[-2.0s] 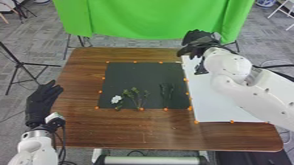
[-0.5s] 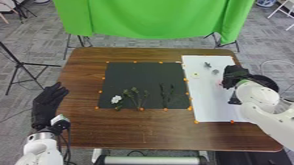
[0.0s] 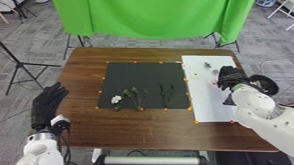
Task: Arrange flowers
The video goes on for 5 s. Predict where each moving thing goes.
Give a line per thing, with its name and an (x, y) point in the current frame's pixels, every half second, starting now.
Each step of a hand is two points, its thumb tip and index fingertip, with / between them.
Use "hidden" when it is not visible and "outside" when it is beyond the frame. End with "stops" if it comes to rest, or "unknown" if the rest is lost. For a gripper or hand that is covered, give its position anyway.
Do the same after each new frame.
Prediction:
small pink flower: (215, 83) (197, 60) (151, 71) (125, 84) (115, 92) (118, 92) (119, 91) (117, 88) (115, 85) (115, 85) (114, 88)
left hand: (64, 95)/(68, 91) (64, 95)/(68, 91) (65, 95)/(69, 91) (66, 95)/(71, 91) (67, 94)/(71, 90) (67, 94)/(71, 90) (66, 93)/(71, 89) (68, 93)/(73, 89) (70, 93)/(74, 88) stops
right hand: (219, 86)/(219, 81) (202, 64)/(202, 60) (158, 74)/(157, 70) (131, 86)/(129, 82) (122, 93)/(120, 89) (124, 93)/(122, 89) (125, 93)/(123, 89) (123, 90)/(121, 86) (121, 88)/(119, 83) (121, 86)/(120, 81) (122, 86)/(120, 80)

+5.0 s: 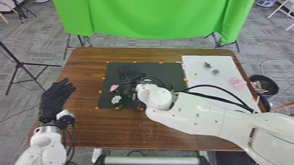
large pink flower: (237, 83) (237, 83) (237, 83) (237, 83) (231, 81) (199, 73) (169, 68) (144, 76) (124, 84) (127, 85) (130, 84)
right hand: (122, 86)/(120, 80) (100, 79)/(102, 69) (144, 84)/(150, 74) (189, 89)/(198, 79) (218, 90)/(229, 80) (190, 74)/(196, 69) (162, 65)/(165, 62) (138, 77)/(140, 71) (117, 88)/(121, 80) (121, 89)/(124, 80) (126, 86)/(127, 80)

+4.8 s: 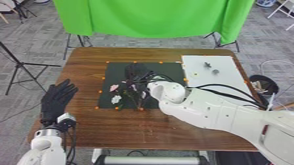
right hand: (125, 87)/(127, 80) (126, 85)/(128, 79) (126, 82)/(125, 77) (129, 76)/(129, 69) (133, 68)/(134, 59) (149, 57)/(152, 44) (191, 61)/(198, 48) (191, 70)/(198, 61) (193, 79)/(198, 71) (191, 79)/(194, 73) (179, 78)/(182, 72)

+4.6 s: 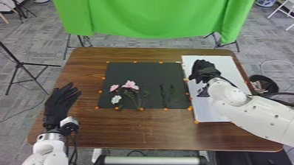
white flower with yellow centre: hidden hidden hidden hidden hidden (195, 75) (195, 75) (195, 75) (192, 75) (183, 73) (162, 77)
right hand: (190, 78)/(193, 73) (176, 77)/(179, 72) (162, 76)/(164, 71) (156, 76)/(158, 69) (181, 77)/(184, 67) (192, 83)/(195, 73) (195, 84)/(199, 73) (196, 83)/(198, 75) (193, 82)/(195, 75) (184, 80)/(186, 73) (164, 82)/(165, 76)

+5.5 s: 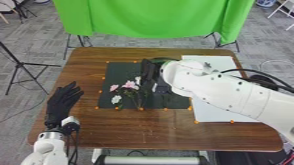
white flower with yellow centre: (139, 81) (139, 85) (136, 85) (136, 85) (135, 85) (134, 85) (136, 84) (138, 83) (139, 84) (142, 84) (145, 84)
right hand: (142, 86)/(142, 80) (142, 88)/(144, 83) (140, 85)/(143, 80) (131, 74)/(138, 75) (123, 74)/(130, 76) (119, 80)/(128, 81) (125, 80)/(133, 81) (132, 76)/(139, 79) (136, 75)/(142, 78) (138, 78)/(145, 81) (141, 81)/(148, 84)

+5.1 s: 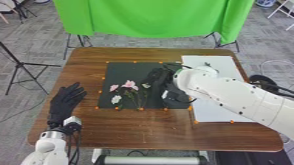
round grey-blue flower: (215, 72) hidden hidden hidden (215, 72) (215, 72) (215, 72) (214, 74) (180, 56) (161, 73) (164, 79)
left hand: (81, 97)/(86, 93) (81, 97)/(87, 93) (81, 97)/(87, 93) (81, 97)/(86, 93) (81, 97)/(86, 93) (82, 97)/(88, 93) (83, 97)/(89, 93) (83, 97)/(88, 92) (73, 90)/(78, 86) stops
right hand: (142, 82)/(149, 84) (143, 78)/(150, 82) (144, 73)/(150, 75) (157, 51)/(162, 42) (199, 60)/(209, 50) (208, 68)/(219, 59) (210, 75)/(219, 68) (212, 77)/(216, 71) (180, 59)/(183, 55) (162, 76)/(164, 71) (164, 81)/(165, 76)

